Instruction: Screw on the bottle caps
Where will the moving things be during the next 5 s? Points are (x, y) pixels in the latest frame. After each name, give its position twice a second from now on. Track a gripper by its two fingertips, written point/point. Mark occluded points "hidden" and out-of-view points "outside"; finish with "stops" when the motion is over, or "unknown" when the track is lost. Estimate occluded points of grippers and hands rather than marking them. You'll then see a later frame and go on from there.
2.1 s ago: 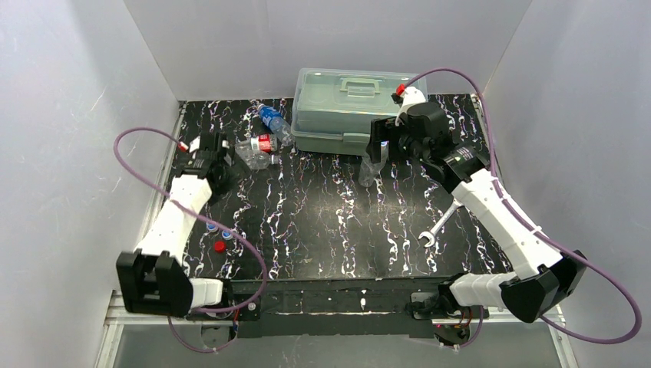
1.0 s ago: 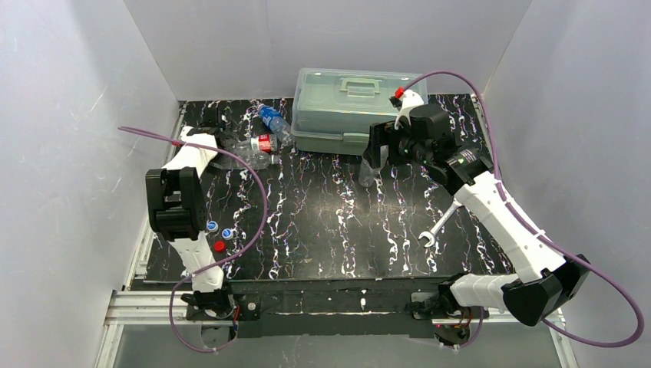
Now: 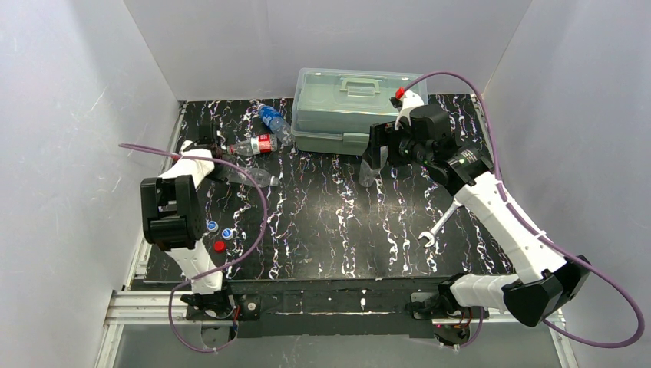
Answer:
clear unlabelled plastic bottle: (250, 177) (263, 181) (278, 179) (284, 178) (282, 176) (284, 175) (303, 157) (308, 165) (314, 183) (315, 185) (302, 172)
robot's left gripper: (226, 179)/(230, 168) (245, 186)/(250, 175) (268, 173)/(273, 162) (271, 175)/(275, 164) (271, 175)/(274, 163) (271, 181)/(278, 157) (266, 162)/(289, 157) (290, 161)/(306, 195) (303, 171)/(311, 208) (309, 178)/(315, 198) (306, 176)/(314, 189)
robot's right gripper: (365, 155)/(393, 148) (349, 160)/(375, 152) (313, 195)/(335, 183) (306, 193)/(325, 184) (305, 194)/(319, 188) (309, 194)/(319, 190) (335, 169)/(344, 166) (331, 179)/(339, 174) (340, 189)/(347, 182) (341, 189)/(347, 182) (333, 169)/(358, 152)

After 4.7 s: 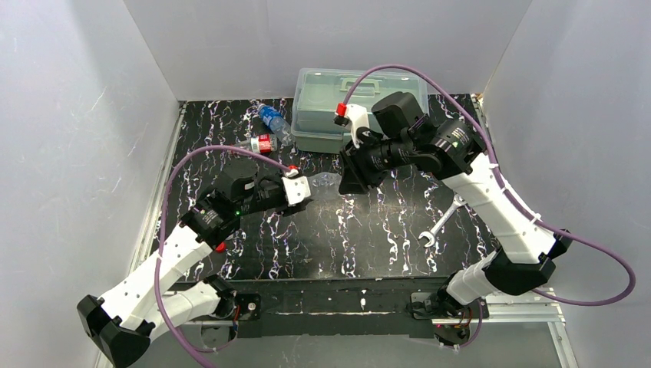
clear unlabelled plastic bottle: (315, 186) (294, 164) (265, 144) (225, 126) (221, 130) (224, 130) (223, 129) (223, 130) (233, 129) (258, 139) (282, 158)
robot's left gripper: (310, 179)/(315, 198) (305, 175)/(313, 188) (255, 142)/(270, 145) (223, 133)/(240, 135) (221, 138)/(239, 140) (224, 138)/(241, 141) (221, 138)/(239, 140) (221, 139)/(238, 141) (233, 139)/(250, 142) (262, 144)/(275, 149) (292, 180)/(300, 189)
robot's right gripper: (340, 189)/(347, 181) (335, 167)/(360, 150) (327, 173)/(354, 162) (270, 227)/(289, 208) (243, 239)/(256, 220) (231, 239)/(243, 221) (222, 242)/(232, 225) (224, 239)/(228, 231) (255, 224)/(260, 217) (312, 164)/(321, 160) (349, 136)/(356, 134)

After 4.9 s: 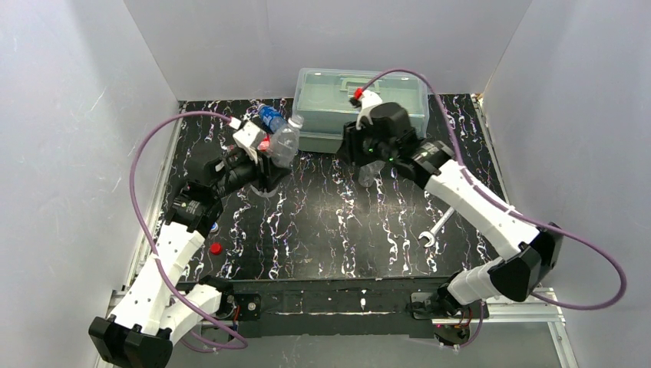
clear unlabelled plastic bottle: (280, 155) (291, 170) (298, 179) (300, 180) (303, 181) (304, 182) (306, 183) (303, 179) (294, 176) stops
robot's left gripper: (280, 160)/(290, 168) (297, 184)/(303, 194) (300, 187)/(304, 199) (303, 186)/(307, 198) (305, 186)/(309, 197) (307, 189)/(311, 198) (308, 194)/(313, 204) (304, 186)/(312, 197) (294, 184)/(305, 193) (289, 181)/(300, 189) (288, 179)/(300, 186)
robot's right gripper: (338, 153)/(347, 150) (337, 141)/(342, 138) (325, 143)/(328, 141) (323, 146)/(325, 144) (323, 147)/(325, 145) (325, 150)/(329, 146) (322, 155)/(326, 151) (323, 155)/(329, 152) (310, 152)/(319, 152) (296, 150)/(306, 150) (292, 149)/(303, 148)

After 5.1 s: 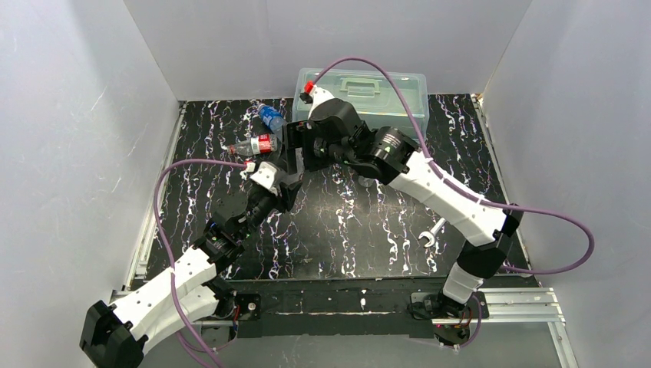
clear unlabelled plastic bottle: (289, 175) (295, 189) (300, 202) (297, 208) (298, 211) (298, 211) (297, 211) (297, 210) (296, 207) (291, 199) (286, 190)
blue and white bottle cap: hidden hidden (314, 173) (310, 177) (310, 180) (309, 179) (308, 179) (305, 175) (302, 171) (301, 168) hidden
robot's left gripper: (289, 173)/(301, 180) (306, 187)/(316, 197) (309, 206)/(314, 218) (308, 214)/(311, 227) (308, 216)/(311, 228) (308, 216)/(311, 228) (308, 215)/(311, 228) (308, 214)/(312, 225) (307, 207)/(312, 218) (292, 192)/(301, 203) (286, 188)/(295, 199)
robot's right gripper: (278, 162)/(306, 156) (300, 163)/(326, 144) (319, 159)/(328, 137) (314, 179)/(315, 158) (309, 181)/(310, 164) (307, 183)/(308, 171) (306, 182)/(306, 174) (300, 180)/(302, 171) (296, 173)/(300, 164) (288, 163)/(293, 155) (286, 159)/(293, 152)

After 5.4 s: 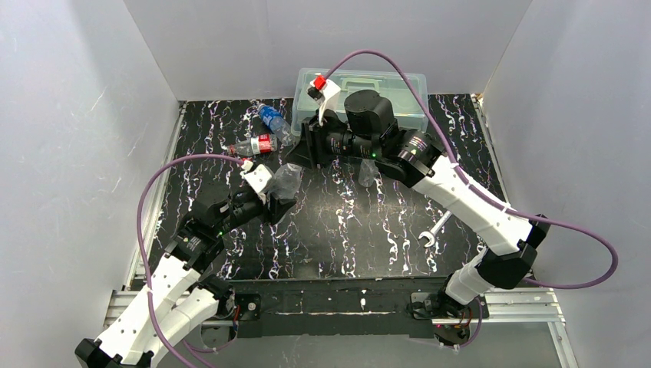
clear unlabelled plastic bottle: (285, 188) (284, 188) (287, 192) (291, 200) (292, 206) (292, 207) (289, 205) (286, 203) (283, 200) (276, 191) (272, 185)
blue and white bottle cap: hidden hidden hidden (304, 176) (304, 177) (304, 178) (301, 175) (297, 171) (293, 168) hidden hidden
robot's left gripper: (285, 187)/(295, 198) (285, 187)/(295, 198) (289, 191)/(298, 203) (297, 204)/(303, 217) (298, 208)/(304, 221) (298, 208)/(303, 221) (298, 208)/(304, 221) (305, 217)/(308, 230) (300, 214)/(304, 226) (279, 194)/(289, 204) (271, 188)/(283, 197)
robot's right gripper: (286, 158)/(293, 152) (286, 166)/(297, 158) (285, 169)/(308, 153) (297, 176)/(311, 158) (303, 183)/(312, 168) (301, 182)/(309, 170) (300, 181)/(306, 173) (298, 186)/(301, 176) (295, 186)/(297, 176) (281, 164)/(289, 159) (278, 157)/(287, 154)

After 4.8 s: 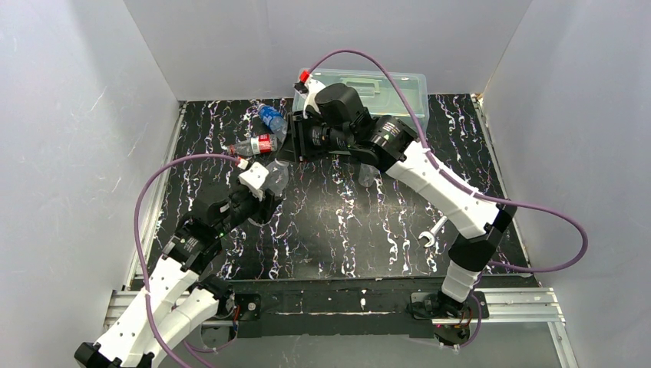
clear unlabelled plastic bottle: (272, 185) (273, 186) (281, 194) (288, 203) (293, 213) (294, 215) (295, 213) (291, 201) (286, 189) (287, 198) (297, 222)
blue and white bottle cap: hidden hidden hidden (299, 173) (304, 182) (306, 182) (306, 180) hidden hidden (300, 167) (313, 190)
robot's left gripper: (271, 188)/(283, 197) (274, 187)/(285, 197) (285, 195)/(294, 206) (297, 210)/(303, 222) (305, 220)/(307, 233) (306, 221)/(308, 234) (306, 218)/(309, 230) (293, 198)/(301, 209) (282, 190)/(292, 200) (299, 212)/(304, 224) (308, 232)/(308, 245)
robot's right gripper: (278, 157)/(287, 154) (276, 159)/(302, 151) (304, 159)/(331, 142) (315, 170)/(331, 146) (307, 185)/(312, 164) (305, 185)/(307, 172) (304, 183)/(306, 175) (298, 165)/(304, 160) (290, 157)/(302, 153) (319, 175)/(337, 148) (309, 208)/(315, 185)

